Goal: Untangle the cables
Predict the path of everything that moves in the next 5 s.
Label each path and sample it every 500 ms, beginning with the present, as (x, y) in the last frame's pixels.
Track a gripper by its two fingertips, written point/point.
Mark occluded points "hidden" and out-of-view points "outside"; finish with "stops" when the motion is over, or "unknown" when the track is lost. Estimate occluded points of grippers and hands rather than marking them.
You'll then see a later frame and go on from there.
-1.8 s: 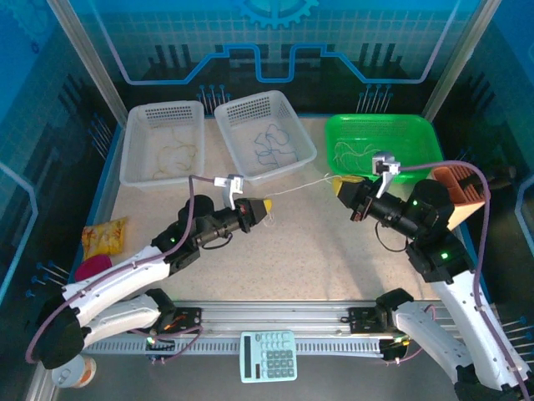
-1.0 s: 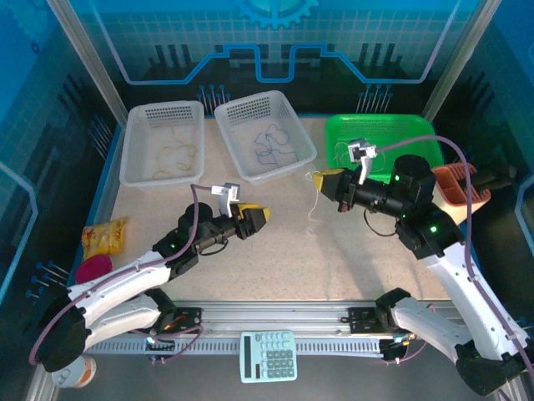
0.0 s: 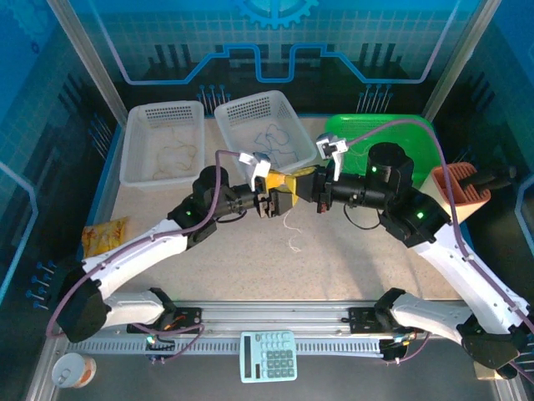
white cable: (290, 214) (295, 195) (298, 178) (293, 176) (286, 177) (283, 175) (289, 165) (278, 197) (278, 171) (288, 172) (300, 169)
robot's left gripper: (287, 178)/(299, 191) (293, 194)/(294, 195) (294, 195)/(295, 196) (296, 199)/(298, 200) (303, 198)/(305, 200) (283, 211)/(291, 216) (257, 203)/(271, 218) (270, 174)/(283, 197) (291, 185)/(295, 194) (297, 189)/(300, 194) (304, 199)/(306, 201)
robot's right gripper: (287, 179)/(287, 179) (296, 151)/(297, 151) (289, 137)/(290, 137) (290, 129)/(290, 128) (295, 117)/(295, 117) (297, 114)/(297, 113) (296, 124)/(296, 123) (283, 144)/(283, 143) (280, 131)/(280, 130) (290, 111)/(290, 110) (296, 103)/(296, 103)

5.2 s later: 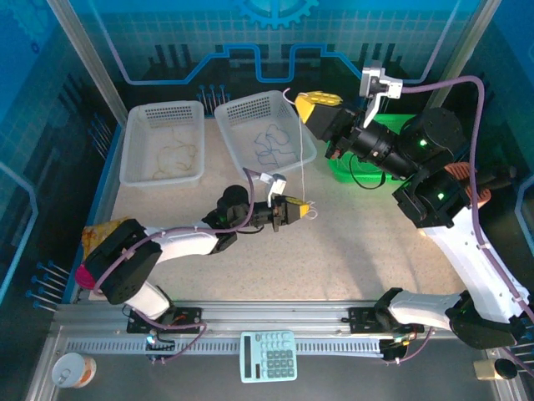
white cable: (304, 168) (310, 165) (321, 156) (331, 145) (347, 135) (361, 133) (347, 143) (351, 153) (359, 157) stops
robot's left gripper: (308, 206)/(308, 206) (304, 212)/(305, 213) (297, 223)/(300, 227) (287, 213)/(294, 221) (268, 205)/(281, 219) (257, 199)/(275, 212) (250, 195)/(269, 210) (248, 197)/(268, 211) (245, 193)/(266, 207) (200, 172)/(231, 178) (156, 197)/(187, 191)
robot's right gripper: (299, 99)/(300, 98) (324, 78)/(324, 78) (342, 65)/(342, 64) (346, 68)/(346, 68) (365, 61)/(365, 61) (378, 70)/(378, 70) (358, 108)/(359, 108) (372, 125)/(380, 128) (356, 119)/(382, 129) (327, 143)/(356, 144) (348, 180)/(380, 180)

